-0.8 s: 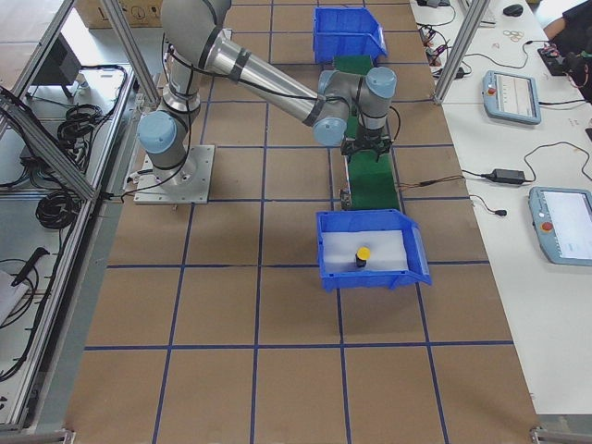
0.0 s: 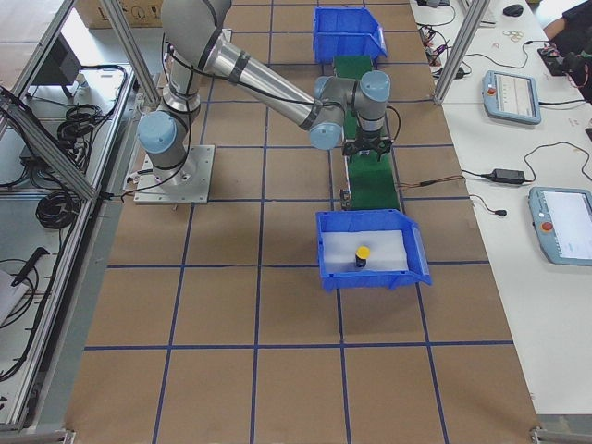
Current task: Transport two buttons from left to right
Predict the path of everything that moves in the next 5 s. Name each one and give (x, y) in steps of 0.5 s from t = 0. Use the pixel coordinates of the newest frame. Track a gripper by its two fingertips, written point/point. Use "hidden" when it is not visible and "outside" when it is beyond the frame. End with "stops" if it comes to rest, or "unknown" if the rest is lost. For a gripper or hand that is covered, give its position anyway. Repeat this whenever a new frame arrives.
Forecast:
red push button: (364, 148) (365, 150) (366, 153) (366, 155) (367, 158) (368, 161) (372, 163) (378, 178) (387, 211) (380, 224) (374, 236)
robot gripper: (351, 162)/(379, 160) (351, 161)/(379, 159) (351, 161)/(378, 159) (352, 162)/(378, 160) (353, 163)/(377, 161) (355, 164)/(377, 162) (362, 166)/(380, 164) (371, 180)/(386, 178) (379, 213)/(394, 210) (373, 226)/(388, 223) (366, 238)/(381, 235)

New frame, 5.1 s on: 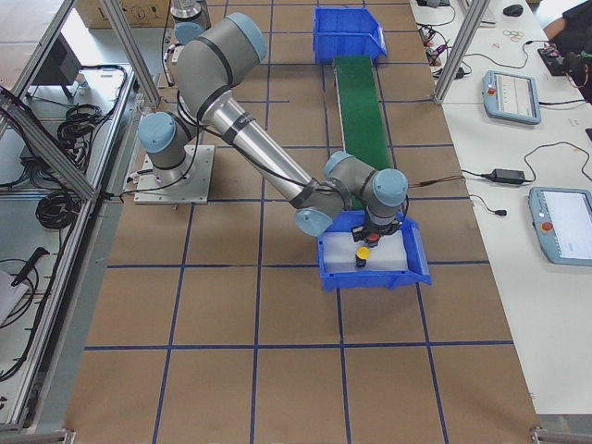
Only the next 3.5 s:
robot gripper: (364, 241)/(379, 239) (358, 235)/(382, 231) (350, 225)/(382, 220) (328, 174)/(360, 176) (305, 123)/(338, 133) (307, 100)/(332, 111) (314, 83)/(329, 93) (321, 66)/(325, 75)

